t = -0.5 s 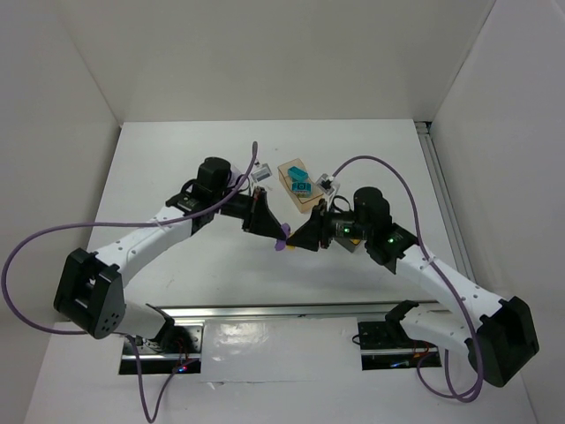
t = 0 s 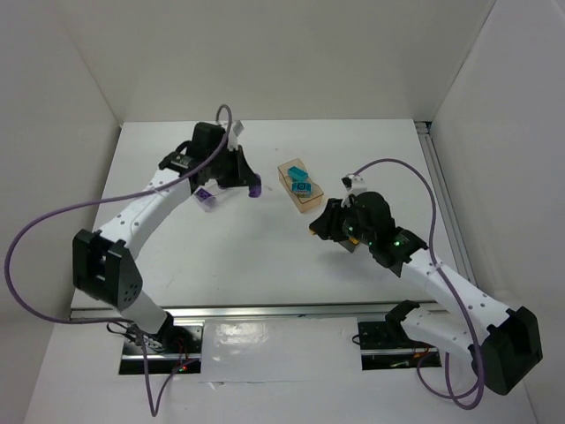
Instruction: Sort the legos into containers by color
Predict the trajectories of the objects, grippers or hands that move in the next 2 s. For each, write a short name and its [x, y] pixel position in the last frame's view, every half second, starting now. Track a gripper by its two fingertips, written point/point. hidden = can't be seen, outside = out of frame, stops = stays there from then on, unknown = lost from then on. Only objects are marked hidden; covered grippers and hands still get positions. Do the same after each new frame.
purple lego piece: [255, 186] [210, 184] [213, 187] stops
yellow lego piece: [315, 231] [326, 227] [340, 232] [348, 234] [348, 234]
robot's left gripper: [252, 183]/[252, 183] [205, 179]/[206, 179] [189, 179]/[215, 172] [182, 179]/[211, 170] [182, 181]/[213, 172]
robot's right gripper: [311, 225]/[320, 224] [323, 220]/[333, 221] [339, 218]/[349, 220] [347, 217]/[368, 224] [362, 198]/[389, 214]

